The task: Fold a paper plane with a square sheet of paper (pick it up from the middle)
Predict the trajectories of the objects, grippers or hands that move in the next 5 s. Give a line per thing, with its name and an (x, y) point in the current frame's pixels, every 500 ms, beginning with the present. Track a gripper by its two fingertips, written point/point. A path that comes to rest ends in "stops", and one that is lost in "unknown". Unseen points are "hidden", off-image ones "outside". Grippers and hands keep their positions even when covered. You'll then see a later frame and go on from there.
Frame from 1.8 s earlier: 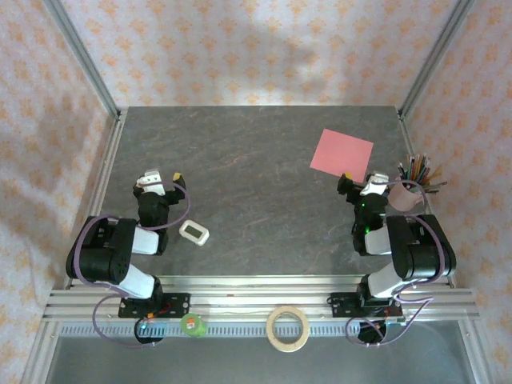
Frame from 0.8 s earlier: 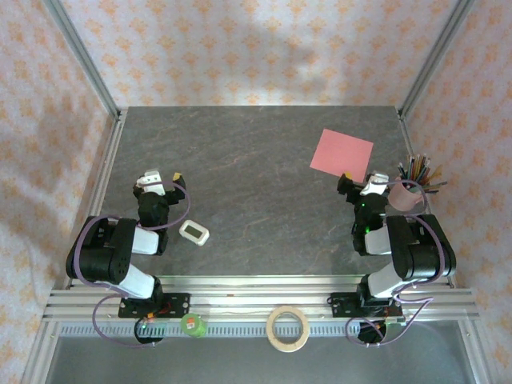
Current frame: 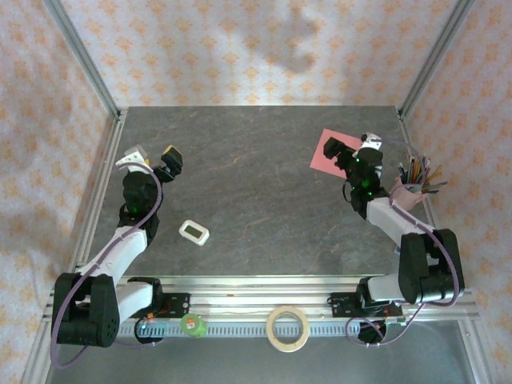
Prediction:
pink square paper sheet: (342, 155) (342, 155) (342, 155) (294, 175) (274, 187) (266, 192) (260, 199) (257, 203) stops
robot's left gripper: (147, 158)/(171, 148) (181, 166)/(201, 155) (193, 180)/(213, 169) (193, 183)/(213, 173) (194, 184)/(214, 173) (210, 189)/(227, 179) (227, 191)/(248, 184) (237, 189)/(264, 191) (247, 199)/(271, 207) (246, 198)/(269, 206) (244, 196)/(267, 205)
robot's right gripper: (332, 140)/(355, 151) (321, 143)/(333, 151) (320, 155)/(330, 161) (272, 180)/(283, 185) (260, 172)/(268, 177) (274, 174)/(280, 176) (272, 185)/(278, 191) (291, 156)/(305, 171) (294, 166)/(311, 180) stops

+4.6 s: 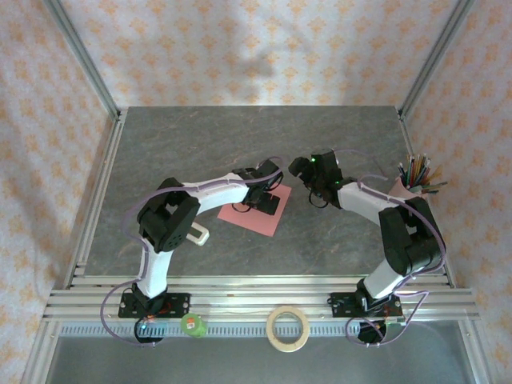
pink square paper sheet: (255, 203) (254, 201) (253, 200) (252, 199) (248, 199) (245, 200) (247, 196) (253, 190) (259, 184) (257, 189) (254, 195)
robot's left gripper: (246, 197)/(269, 206) (244, 198)/(267, 206) (246, 198)/(265, 204) (243, 195)/(261, 201) (232, 200)/(255, 208) (225, 200)/(248, 207) (231, 202)/(250, 209) (235, 199)/(245, 201) (250, 182)/(255, 181) (248, 198)/(252, 195) (244, 205)/(248, 202)
robot's right gripper: (294, 167)/(311, 181) (295, 168)/(311, 182) (295, 169)/(312, 183) (295, 169)/(312, 183) (295, 170)/(312, 183) (294, 171)/(311, 185) (294, 174)/(310, 187) (294, 174)/(310, 187) (284, 166)/(297, 176) (273, 179)/(276, 181) (259, 194)/(259, 194)

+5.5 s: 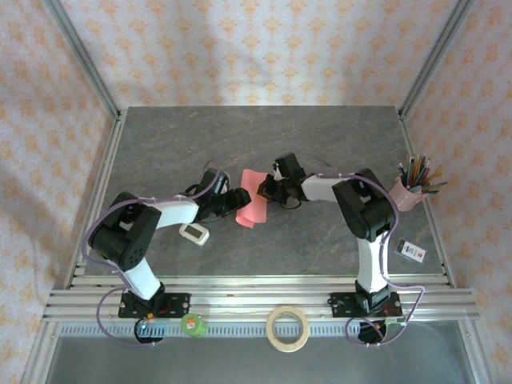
robot's left gripper: (237, 206)/(248, 200) (234, 197)/(250, 193) (232, 198)/(244, 197) (233, 198)/(240, 198) (233, 199)/(240, 197) (232, 198)/(239, 196) stops
robot's right gripper: (258, 194)/(258, 194) (255, 195)/(255, 195) (264, 186)/(265, 187) (268, 182)/(269, 183) (268, 182)/(269, 183) (267, 183)/(269, 184) (264, 187)/(265, 188) (253, 199)/(254, 199) (254, 198)/(254, 198) (252, 194)/(253, 194) (257, 184)/(258, 185)

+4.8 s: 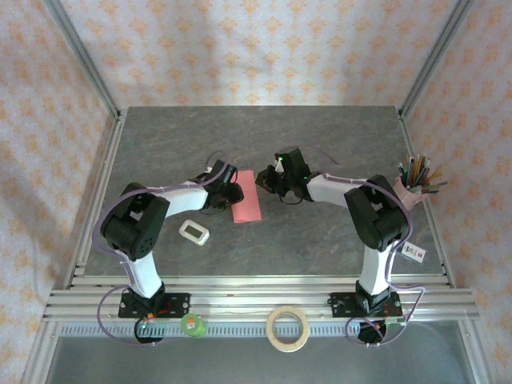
robot's left gripper: (229, 199)/(238, 195) (229, 199)/(239, 196) (229, 199)/(239, 196) (229, 199)/(239, 197) (229, 200)/(239, 197) (229, 200)/(239, 197) (228, 197)/(241, 194) (246, 185)/(250, 184) (255, 198)/(255, 198) (254, 198)/(254, 198) (234, 197)/(234, 197)
robot's right gripper: (255, 182)/(257, 183) (257, 184)/(258, 185) (257, 185)/(258, 186) (257, 187)/(258, 188) (254, 191)/(254, 192) (250, 195)/(250, 195) (257, 197)/(257, 198) (261, 199)/(262, 199) stops

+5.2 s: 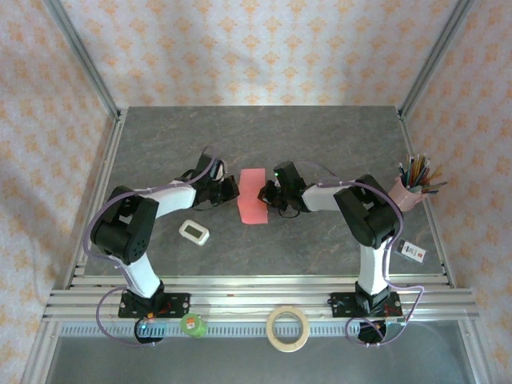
robot's left gripper: (238, 193)/(238, 193) (248, 191)/(248, 191) (231, 185)/(231, 185) (250, 186)/(250, 186) (228, 176)/(228, 176) (254, 176)/(254, 176) (241, 172)/(241, 172) (238, 166)/(238, 166) (245, 175)/(245, 175) (230, 170)/(230, 170) (254, 188)/(254, 188)

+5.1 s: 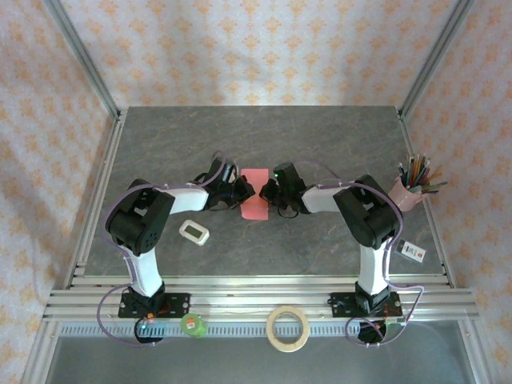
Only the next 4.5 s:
robot's left gripper: (254, 193)/(254, 193) (248, 200)/(248, 200) (230, 201)/(230, 201) (247, 194)/(247, 194) (232, 191)/(232, 191) (248, 200)/(248, 200) (241, 211)/(241, 211) (236, 207)/(236, 207) (243, 213)/(243, 213) (234, 200)/(234, 200)

